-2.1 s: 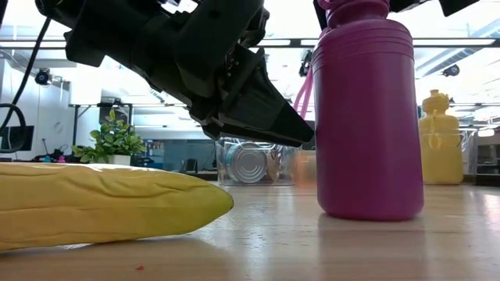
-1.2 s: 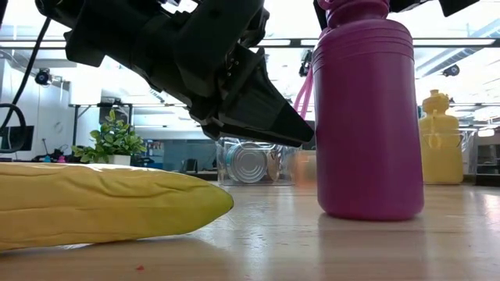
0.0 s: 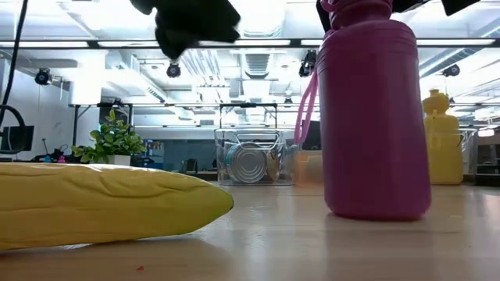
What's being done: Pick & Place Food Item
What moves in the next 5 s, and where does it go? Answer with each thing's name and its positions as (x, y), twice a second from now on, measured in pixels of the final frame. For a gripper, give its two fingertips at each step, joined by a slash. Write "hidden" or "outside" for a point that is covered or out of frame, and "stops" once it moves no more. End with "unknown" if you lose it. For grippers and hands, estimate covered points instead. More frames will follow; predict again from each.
purple water bottle: (372, 108) (368, 93) (360, 67) (370, 61) (390, 69) (398, 88) (402, 106) (404, 118) (407, 129) (409, 140) (410, 140)
robot's left gripper: (240, 41)/(240, 25) (221, 0)/outside (219, 2)/outside (218, 4)/outside (220, 1)/outside (220, 1)/outside (220, 1)/outside (219, 2)/outside (219, 2)/outside (219, 2)/outside (174, 25)/(164, 11)
robot's right gripper: outside outside outside outside (384, 19)/(387, 21) (389, 45)/(392, 46) (391, 64)/(395, 65) (392, 80)/(396, 80) (392, 87)/(398, 88) (385, 82)/(399, 84) (361, 59)/(369, 66)

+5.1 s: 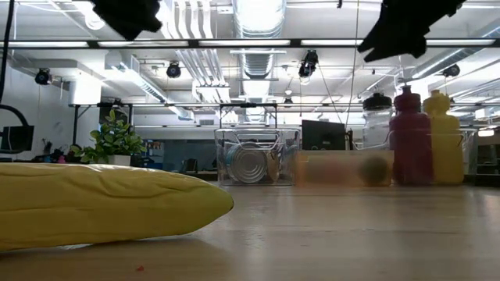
yellow banana: (87, 205) (87, 205) (104, 204) (138, 200) (241, 187) stops
robot's left gripper: (163, 27)/(149, 12) (95, 93)/(64, 75) outside (144, 178)/(104, 181) (258, 153)/(250, 159) (279, 117)/(274, 120) (239, 19)/(230, 14) outside outside stops
robot's right gripper: (359, 54)/(366, 62) (367, 23)/(363, 37) (368, 10)/(361, 27) (366, 5)/(359, 23) (367, 6)/(358, 23) (367, 8)/(358, 23) (363, 29)/(344, 46) (302, 99)/(291, 106) (272, 166)/(265, 166) (272, 186)/(266, 183) (271, 188)/(269, 187)

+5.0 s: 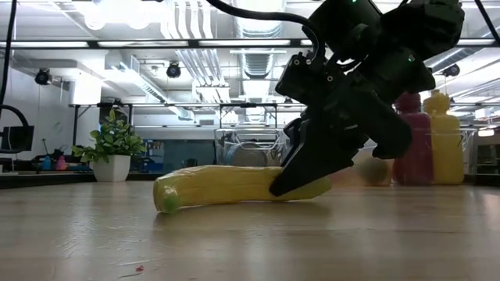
yellow banana: (238, 185) (260, 111) (295, 62) (308, 63) (320, 86) (328, 101) (324, 111) (321, 121) (324, 123) (330, 126) (332, 133)
robot's right gripper: (271, 188)/(269, 187) (278, 125)/(277, 125) (316, 65)/(319, 65) (322, 64)/(326, 65) (340, 90)/(344, 91) (338, 106)/(342, 107) (335, 116)/(340, 117) (336, 123)/(341, 124) (339, 125)/(344, 125) (346, 130)/(351, 131) (346, 136)/(351, 137)

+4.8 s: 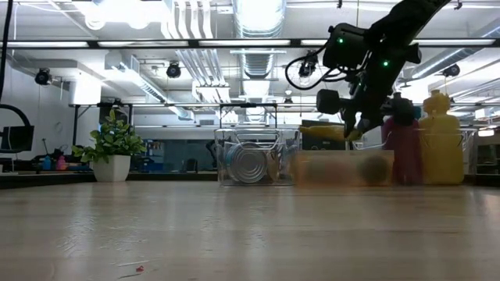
yellow banana: (331, 133) (332, 133) (339, 162) (341, 163) (344, 164) stops
robot's right gripper: (346, 136)/(351, 137) (345, 136)/(353, 138) (341, 135)/(357, 138) (335, 112)/(350, 115) (334, 93)/(344, 95) (336, 80)/(344, 82) (341, 69)/(347, 72) (345, 63)/(349, 65) stops

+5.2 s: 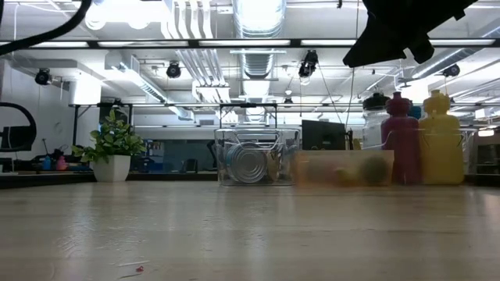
green apple: hidden (52, 162) (102, 163) (139, 164) (141, 164) (200, 163) (290, 163) (369, 163) stops
robot's left gripper: outside outside (102, 210)/(83, 205) (157, 188)/(147, 182) (75, 219)/(49, 219) (101, 226)/(63, 223) (242, 211)/(229, 211) (240, 169)/(231, 169) (208, 77)/(200, 71) (208, 74)/(202, 68) (208, 74)/(202, 67)
robot's right gripper: (345, 62)/(348, 64) (344, 62)/(348, 64) (344, 62)/(348, 64) (344, 62)/(347, 63) (344, 62)/(348, 64) (344, 61)/(347, 63) (343, 66)/(345, 68) (357, 53)/(355, 55) (388, 0)/(379, 8) (403, 3)/(371, 21) (390, 6)/(346, 29)

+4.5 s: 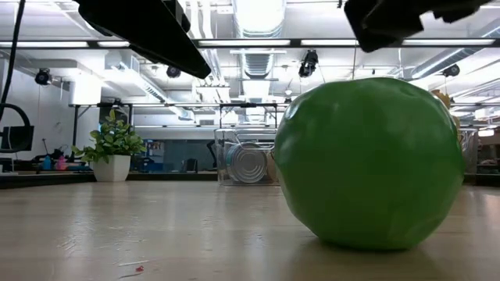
green apple: (369, 163) (367, 162) (366, 162) (364, 161) (377, 163) (381, 163) (383, 163) (387, 163) (396, 162) (379, 162) (356, 130)
robot's left gripper: (208, 74)/(202, 68) (208, 74)/(202, 67) (211, 70)/(206, 62) stops
robot's right gripper: (403, 3)/(371, 21) (390, 6)/(346, 29) (358, 71)/(329, 80) (347, 69)/(328, 76) (355, 53)/(327, 65) (362, 80)/(339, 88) (361, 81)/(342, 87) (369, 79)/(347, 86) (372, 74)/(358, 78) (362, 79)/(361, 79) (365, 31)/(365, 31)

